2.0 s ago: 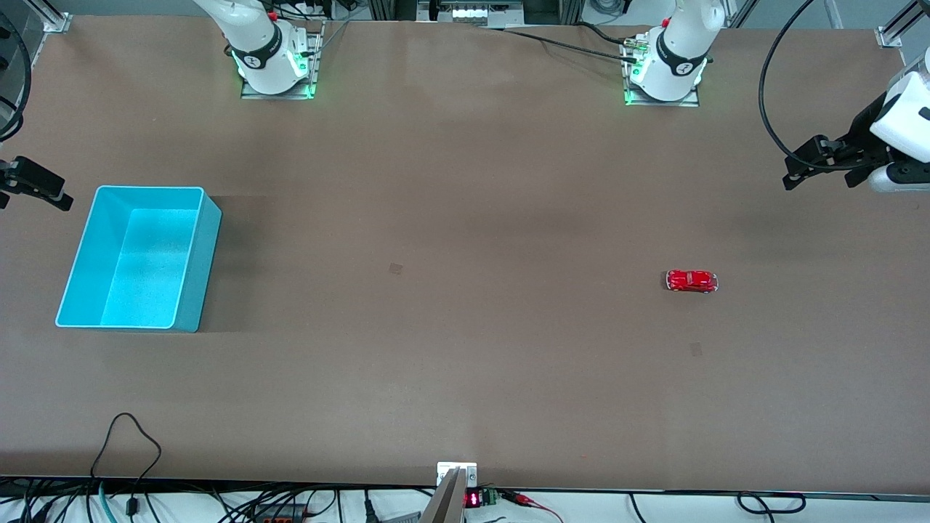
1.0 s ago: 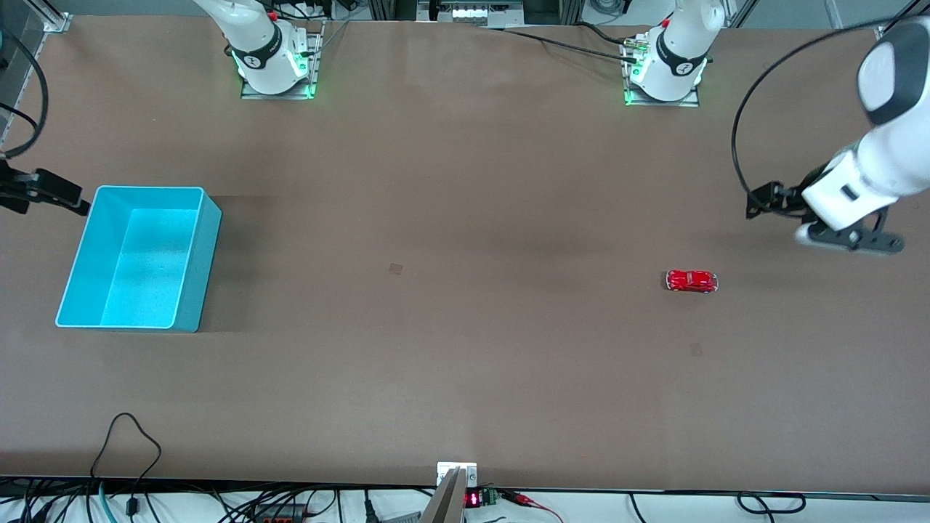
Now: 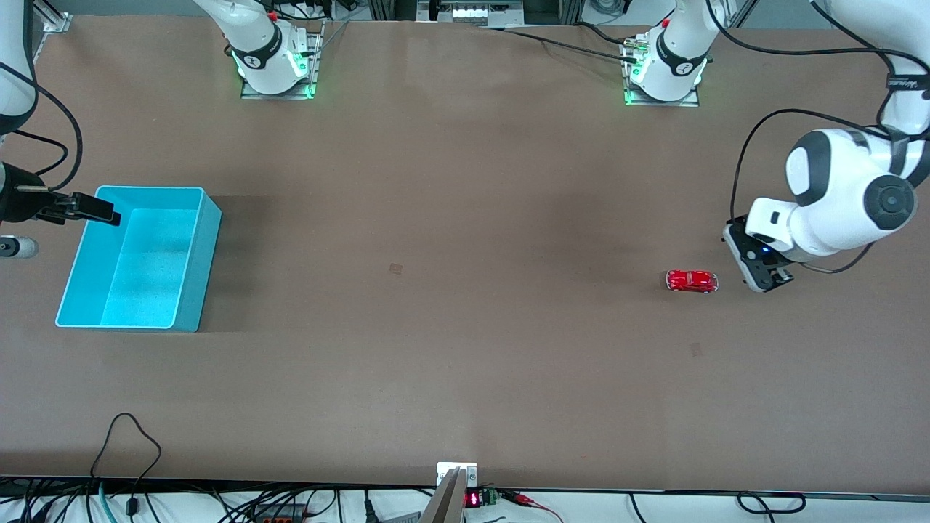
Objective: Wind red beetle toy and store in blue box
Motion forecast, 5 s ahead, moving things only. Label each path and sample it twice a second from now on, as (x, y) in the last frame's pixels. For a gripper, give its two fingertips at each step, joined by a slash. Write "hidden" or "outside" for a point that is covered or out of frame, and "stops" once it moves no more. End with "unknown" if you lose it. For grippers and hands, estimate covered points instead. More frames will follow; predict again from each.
red beetle toy car: (692, 280) (692, 280) (692, 280) (692, 280) (692, 280) (692, 280) (692, 280) (695, 279) (717, 279) (746, 278) (762, 277)
robot's left gripper: (726, 241)/(746, 279) (710, 240)/(719, 278) (702, 252)/(707, 290) (698, 260)/(703, 297) (697, 260)/(702, 295) (695, 271)/(698, 289) (695, 272)/(697, 289) (697, 272)/(699, 289) (720, 271)/(721, 288) (750, 269)/(752, 286) (778, 269)/(780, 287)
robot's right gripper: (67, 219)/(117, 220) (71, 220)/(120, 220) (73, 218)/(122, 218) (80, 219)/(129, 218) (91, 215)/(140, 214) (95, 216)/(144, 214) (96, 217)/(145, 214) (96, 217)/(145, 215) (94, 217)/(142, 215) (91, 216)/(139, 215) (84, 216)/(132, 216)

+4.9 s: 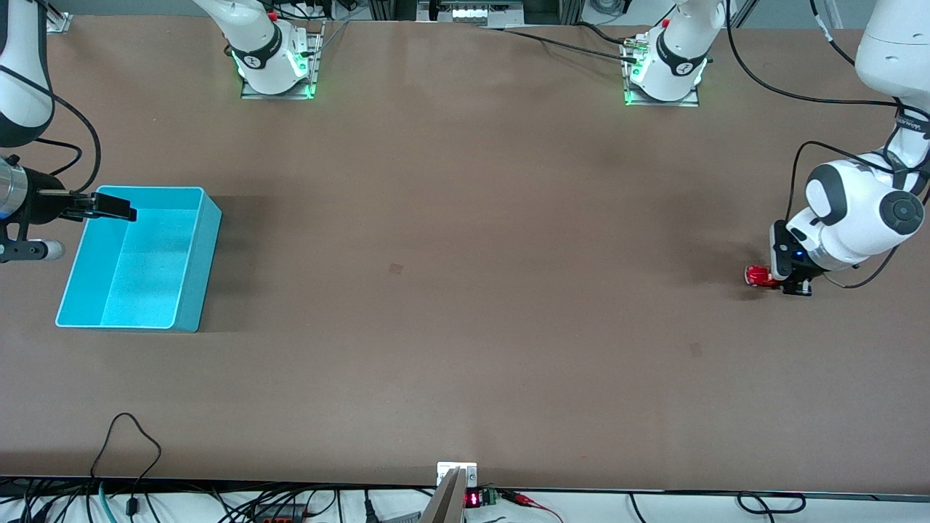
red beetle toy car: (770, 278) (735, 273) (636, 263) (483, 246) (329, 230) (248, 221) stops
robot's left gripper: (775, 269)/(776, 287) (789, 259)/(791, 292) (787, 253)/(785, 294) (756, 258)/(777, 300) (767, 279)/(813, 305) (784, 282)/(836, 293) (785, 250)/(843, 253) (796, 231)/(852, 230) (796, 229)/(851, 227) (789, 233)/(844, 231) (784, 233)/(839, 232)
robot's right gripper: (84, 216)/(132, 216) (84, 216)/(132, 216) (84, 216)/(132, 216) (84, 216)/(132, 216) (85, 217)/(133, 216) (105, 223)/(150, 222) (149, 230)/(191, 223) (208, 217)/(242, 196) (221, 222)/(244, 192) (234, 230)/(250, 198) (242, 228)/(250, 212)

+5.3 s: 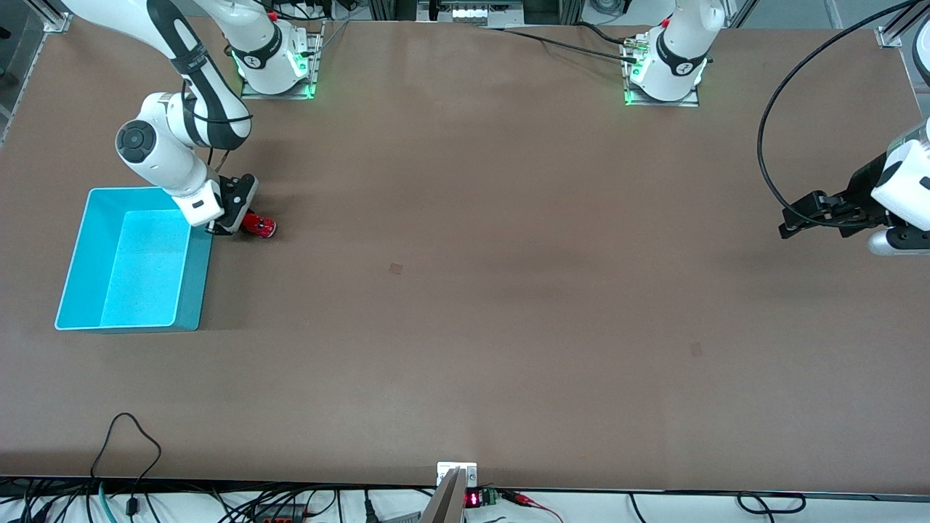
red beetle toy car: (253, 224) (230, 249) (175, 264) (127, 260) (133, 251) (144, 242) (154, 232) stops
robot's left gripper: (784, 233)/(839, 232) (783, 233)/(838, 232) (781, 233)/(836, 232) (781, 232)/(836, 232) (782, 231)/(837, 231) (784, 230)/(838, 228) (783, 222)/(838, 221) (789, 216)/(844, 216) (782, 215)/(837, 214) stops
robot's right gripper: (242, 230)/(249, 215) (217, 253)/(228, 239) (164, 265)/(182, 254) (116, 255)/(136, 249) (136, 244)/(154, 242) (143, 234)/(159, 232) (136, 236)/(164, 234) (95, 237)/(136, 232) (55, 212)/(103, 209) (25, 182)/(80, 178) (24, 182)/(80, 178)

